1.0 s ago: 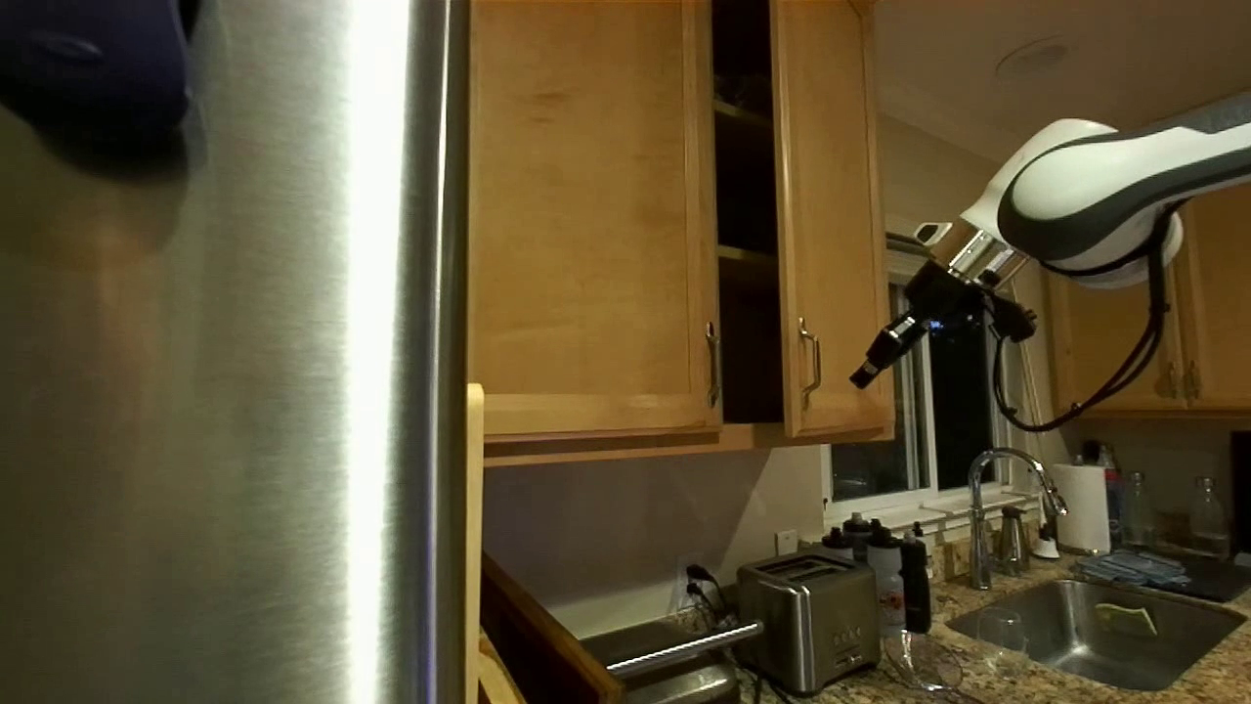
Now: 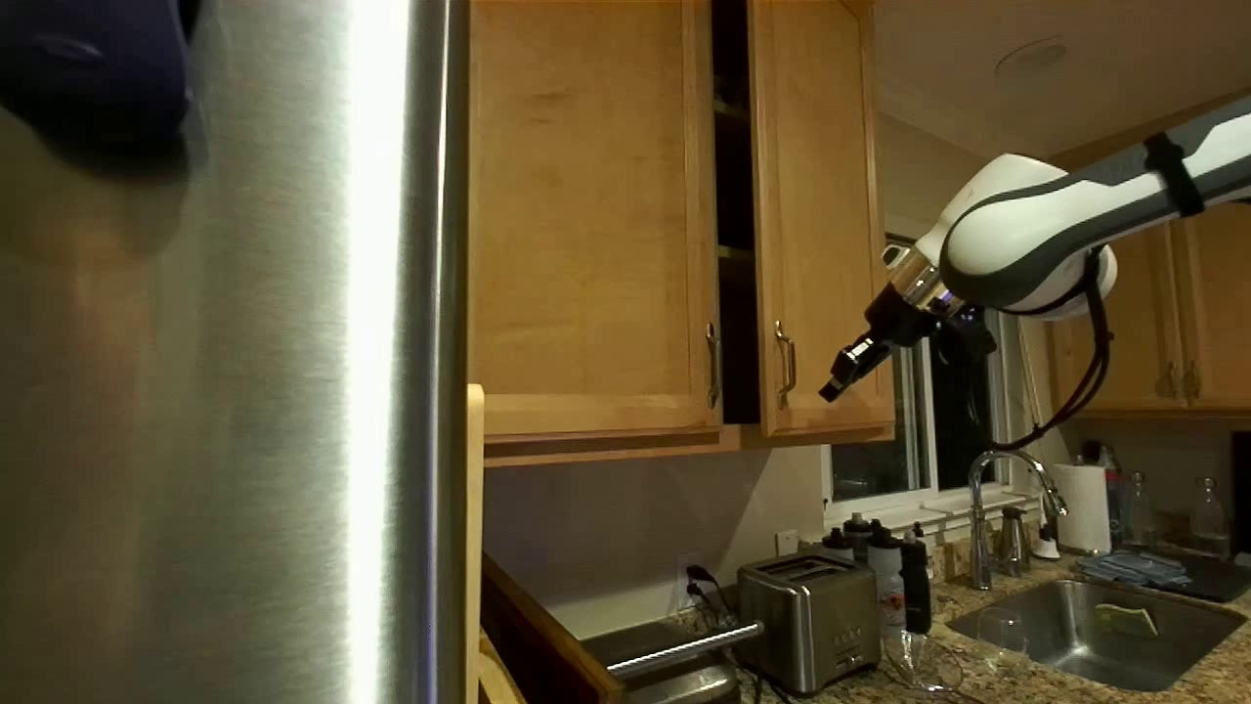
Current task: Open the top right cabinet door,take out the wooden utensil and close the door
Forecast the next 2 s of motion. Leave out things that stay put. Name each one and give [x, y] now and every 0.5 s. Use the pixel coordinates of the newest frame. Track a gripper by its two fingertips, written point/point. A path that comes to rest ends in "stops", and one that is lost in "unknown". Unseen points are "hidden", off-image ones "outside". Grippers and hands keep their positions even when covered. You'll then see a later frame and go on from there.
gripper: [828, 397]/[827, 397] [798, 394]/[797, 394] [772, 395]/[772, 395] [791, 416]/[790, 416] [904, 486]/[900, 489]

